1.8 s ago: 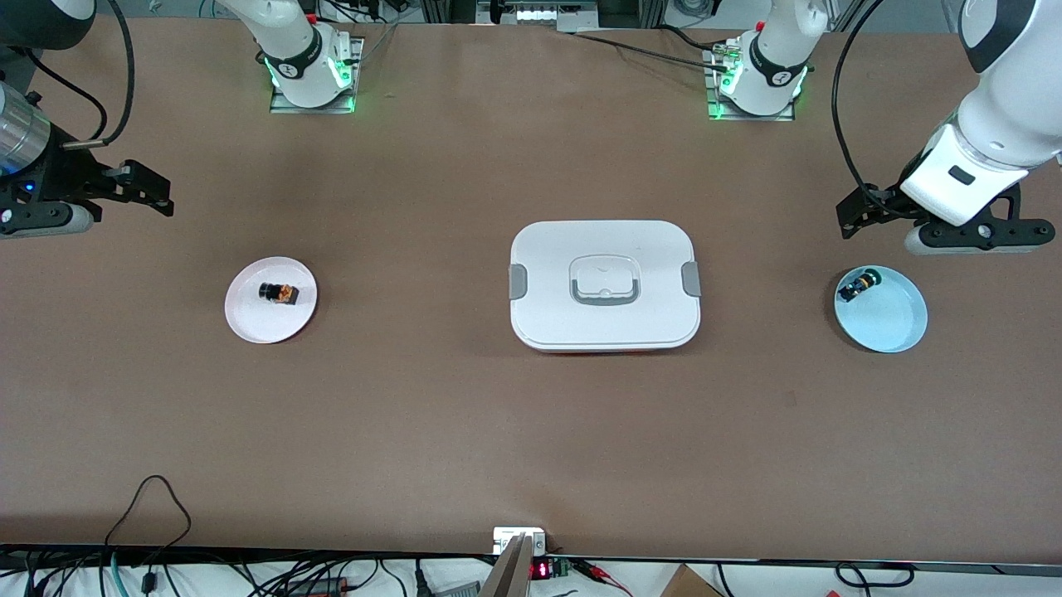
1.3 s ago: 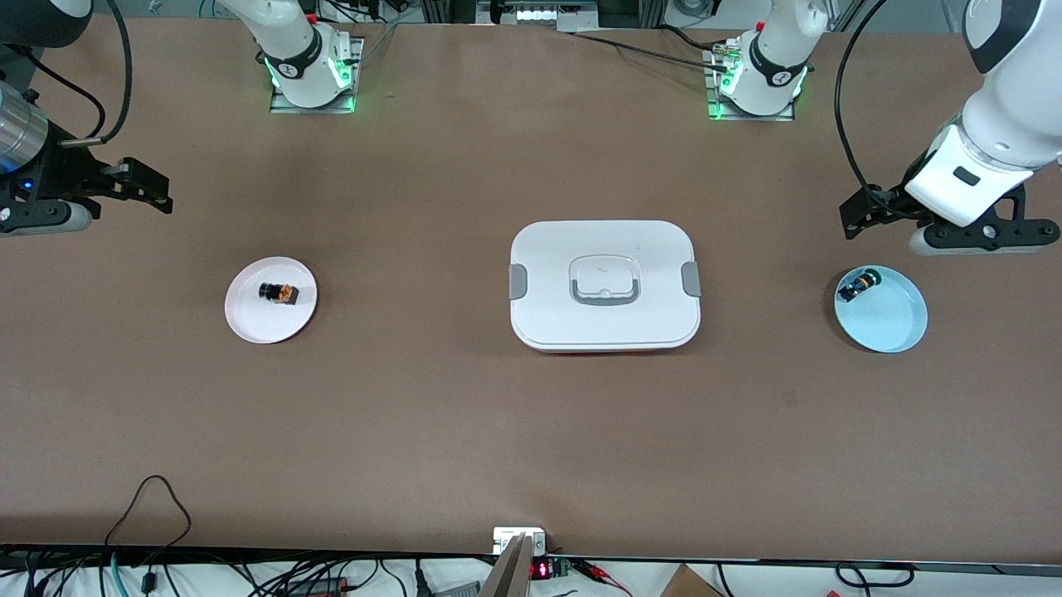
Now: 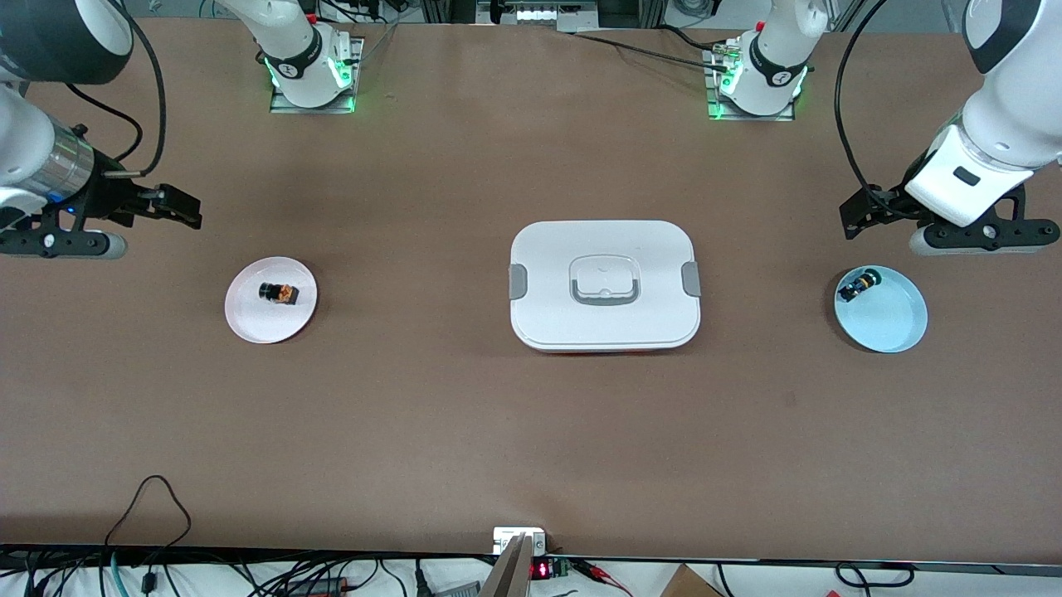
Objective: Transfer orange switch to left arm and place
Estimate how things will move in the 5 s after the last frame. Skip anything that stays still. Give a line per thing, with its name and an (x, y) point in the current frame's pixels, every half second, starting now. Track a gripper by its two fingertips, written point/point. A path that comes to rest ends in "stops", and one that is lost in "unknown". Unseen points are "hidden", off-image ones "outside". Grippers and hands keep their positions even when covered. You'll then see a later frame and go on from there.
orange and black switch: (279, 294) (279, 294) (279, 294) (279, 294) (279, 294) (279, 294) (279, 294) (279, 294) (287, 283) (305, 267) (363, 235)
robot's left gripper: (848, 233)/(915, 231) (848, 233)/(915, 231) (848, 233)/(915, 231) (848, 233)/(915, 231) (848, 233)/(915, 231) (848, 233)/(915, 230) (848, 233)/(915, 230) (848, 233)/(915, 230) (849, 231)/(916, 228) (841, 216)/(906, 213) (807, 201)/(865, 201)
robot's right gripper: (135, 222)/(196, 224) (162, 262)/(218, 265) (212, 266)/(260, 271) (240, 276)/(284, 282) (247, 280)/(289, 285) (252, 288)/(294, 291) (260, 290)/(293, 292) (257, 295)/(289, 297) (265, 284)/(299, 284) (277, 271)/(310, 264) (363, 236)/(384, 222)

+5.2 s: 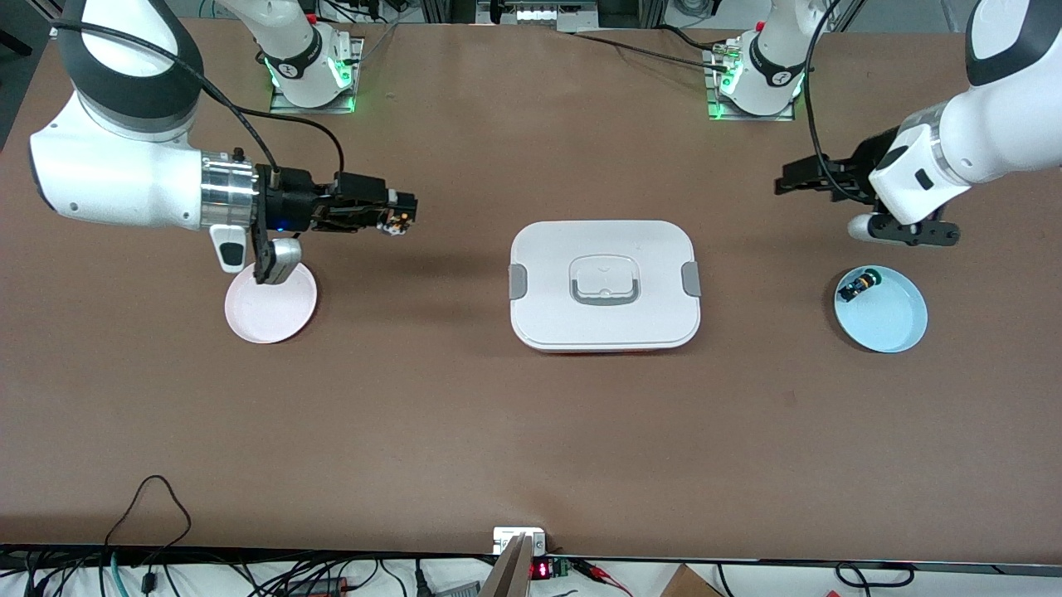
orange and black switch: (395, 219) (421, 200) (456, 173) (486, 162) (508, 168) (523, 177) (526, 183) (526, 187) stops
robot's left gripper: (779, 189)/(831, 195) (709, 169)/(736, 181) (677, 195)/(692, 198) (653, 200)/(669, 182) (595, 189)/(613, 174) (564, 165)/(574, 163) (542, 172)/(549, 182) (524, 161)/(531, 177) (517, 167)/(520, 179) stops
robot's right gripper: (393, 221)/(410, 206) (424, 200)/(436, 181) (459, 187)/(466, 143) (489, 177)/(488, 126) (515, 185)/(509, 135) (535, 203)/(530, 153) (534, 210)/(530, 161) (534, 212)/(529, 164) (533, 213)/(529, 165) (533, 214)/(529, 166) (528, 222)/(524, 157)

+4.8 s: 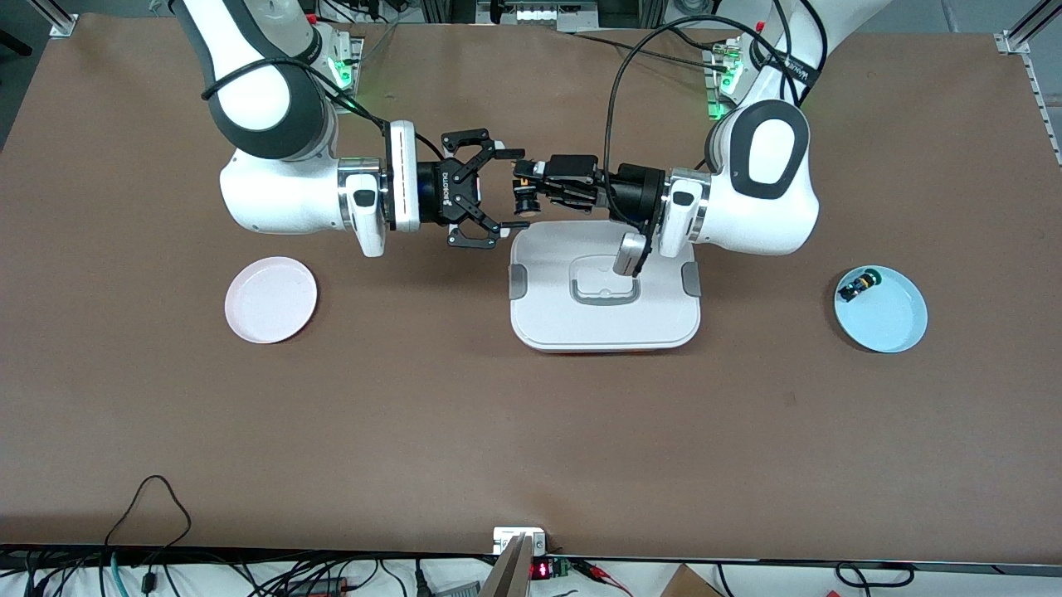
orange and black switch: (526, 189) (537, 195) (617, 230) (703, 267) hidden hidden (893, 327) (885, 332) stops
robot's left gripper: (517, 169)/(520, 180) (525, 172)/(530, 186) (582, 205)/(592, 222) (694, 243)/(708, 261) (798, 277)/(809, 299) (888, 299)/(894, 321) (909, 318)/(912, 337) (891, 325)/(892, 344) (894, 315)/(897, 348) (921, 287)/(932, 334) (915, 245)/(942, 295)
robot's right gripper: (528, 222)/(524, 157) (522, 227)/(518, 161) (467, 248)/(470, 182) (412, 256)/(415, 196) (345, 262)/(367, 222) (253, 243)/(302, 233) (165, 241)/(228, 240) (108, 241)/(174, 245) (112, 228)/(176, 232) (104, 215)/(170, 213) (101, 210)/(167, 211)

